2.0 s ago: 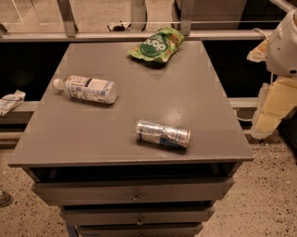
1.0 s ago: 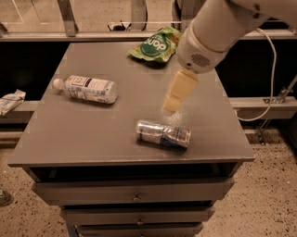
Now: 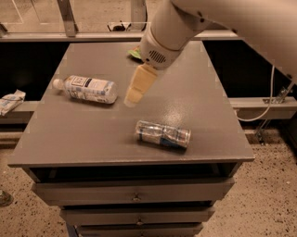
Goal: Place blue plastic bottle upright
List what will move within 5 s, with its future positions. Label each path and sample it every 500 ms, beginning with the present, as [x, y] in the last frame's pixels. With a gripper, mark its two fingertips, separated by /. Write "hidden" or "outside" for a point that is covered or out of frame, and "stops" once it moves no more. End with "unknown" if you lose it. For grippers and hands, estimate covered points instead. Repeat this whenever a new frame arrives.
clear plastic bottle with blue and white label: [87, 89] [87, 89] [87, 89] [87, 89] [87, 89] [87, 89] [88, 88] [90, 81] [97, 65] [108, 53] [119, 43]
robot gripper with yellow fingers: [129, 104]/[147, 51] [108, 102]/[125, 54] [87, 101]/[105, 56] [72, 102]/[91, 59] [65, 105]/[82, 62] [65, 107]/[78, 67] [70, 103]/[77, 74] [75, 93]/[79, 72] [81, 75]/[87, 56] [90, 59]/[98, 41] [98, 44]/[108, 26]

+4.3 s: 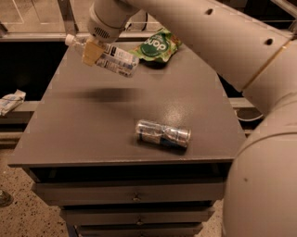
clear plastic bottle with blue and white label: [105, 56] [116, 46] [126, 43] [136, 45] [140, 53] [143, 61] [145, 62] [146, 61] [142, 60] [129, 55] [119, 50]
robot gripper with yellow fingers: [87, 64]/[94, 46] [96, 49]/[104, 31] [108, 43]/[117, 24] [121, 45]/[129, 25] [127, 51]/[134, 34] [131, 57]/[138, 43] [133, 58]/[141, 45] [135, 58]/[142, 47] [137, 68]/[153, 45] [139, 77]/[163, 42] [139, 77]/[165, 41]

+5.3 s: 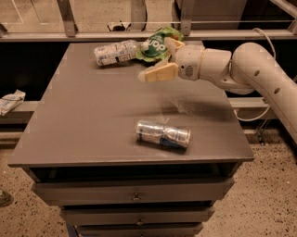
clear plastic bottle with blue and white label: [120, 52] [121, 64] [123, 71] [123, 71] [123, 71] [123, 71] [123, 71] [122, 71] [122, 70] [119, 63] [117, 56]
robot gripper with yellow fingers: [140, 77]/[165, 40] [137, 69]/[161, 33] [135, 59]/[157, 25] [135, 60]/[146, 24] [134, 73]/[135, 36] [134, 81]/[121, 48] [134, 81]/[116, 53] [130, 78]/[119, 58] [129, 76]/[121, 61] [126, 69]/[118, 54] [125, 62]/[115, 48]

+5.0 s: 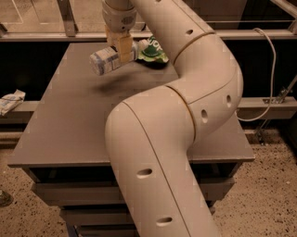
clear plastic bottle with blue and white label: [117, 56] [115, 54] [119, 47] [132, 45] [135, 43] [134, 41] [132, 31] [130, 28] [129, 24] [127, 21] [124, 21]
robot gripper with yellow fingers: [125, 62]/[115, 48] [124, 59]/[111, 46] [130, 51]/[112, 41] [143, 51]/[122, 43] [147, 49]/[124, 42] [145, 46]/[122, 39] [143, 37]/[119, 31] [132, 29]/[128, 29] [120, 22]/[136, 27] [118, 19]/[134, 23] [117, 22]/[132, 21]

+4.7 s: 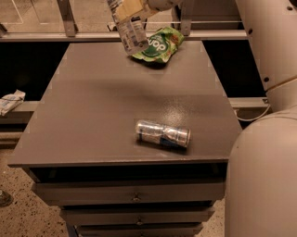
clear plastic bottle with blue and white label: [125, 19] [124, 23] [126, 27] [126, 30] [126, 31] [133, 41] [139, 52] [142, 61] [142, 65] [142, 69] [142, 70]
robot gripper with yellow fingers: [116, 17]/[132, 19] [118, 24]/[132, 21] [123, 33]/[134, 25] [125, 39]/[134, 28] [123, 41]/[133, 29] [131, 51]/[138, 40] [137, 62]/[143, 51] [140, 71]/[146, 60] [141, 74]/[146, 63] [141, 81]/[147, 64] [149, 87]/[149, 60]

